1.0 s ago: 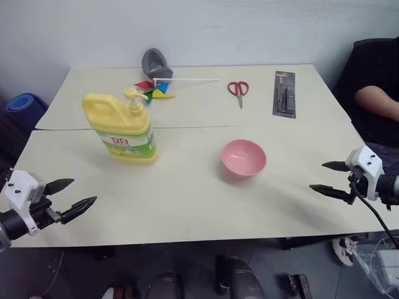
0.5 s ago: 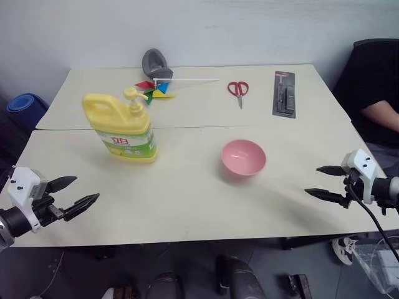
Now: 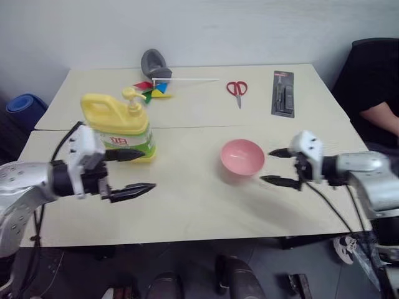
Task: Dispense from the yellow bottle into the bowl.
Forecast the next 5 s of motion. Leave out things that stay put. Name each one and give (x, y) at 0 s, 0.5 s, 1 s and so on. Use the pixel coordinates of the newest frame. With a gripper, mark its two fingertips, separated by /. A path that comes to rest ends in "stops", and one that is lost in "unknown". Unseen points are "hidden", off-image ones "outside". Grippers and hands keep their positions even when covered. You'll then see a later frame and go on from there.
pink bowl: (244, 158) (244, 158) (244, 158) (236, 143) (186, 107) (169, 102) (157, 102) (150, 102) (148, 103) stops
left gripper: (145, 154)/(156, 185) (163, 145)/(172, 174) (165, 145)/(173, 175) (153, 126)/(164, 154) (86, 40)/(100, 54) (111, 59)/(113, 62) (122, 80)/(124, 82) (131, 79)/(133, 82) (130, 85)/(132, 88) (123, 85)/(126, 88) (116, 75)/(119, 78)
right gripper: (267, 154)/(259, 178) (236, 163)/(228, 186) (233, 171)/(229, 179) (229, 156)/(224, 161) (185, 121)/(180, 130) (171, 114)/(166, 125) (162, 111)/(158, 125) (158, 112)/(154, 126) (157, 114)/(153, 127) stops

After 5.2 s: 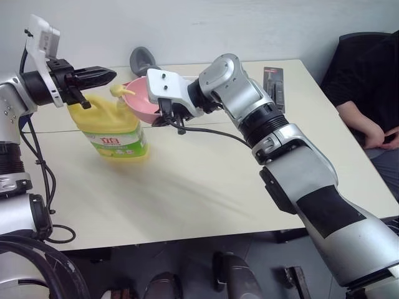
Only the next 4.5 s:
pink bowl: (147, 100) (146, 100) (147, 101) (148, 103) (150, 107) (149, 107) (154, 106) (167, 102) (223, 134) (248, 158)
left gripper: (114, 72)/(117, 74) (124, 75)/(126, 78) (127, 76)/(130, 78) (126, 78)/(128, 80) (127, 80)/(129, 82) (128, 82)/(130, 85) (121, 70)/(127, 76) (101, 38)/(117, 54) (104, 110)/(114, 134) (114, 161)/(120, 190)
right gripper: (155, 112)/(151, 125) (154, 112)/(151, 125) (155, 113)/(152, 126) (156, 115)/(152, 128) (158, 120)/(154, 132) (157, 120)/(153, 132) (161, 120)/(158, 132) (175, 116)/(170, 129) (221, 148)/(215, 156) (239, 172)/(234, 179)

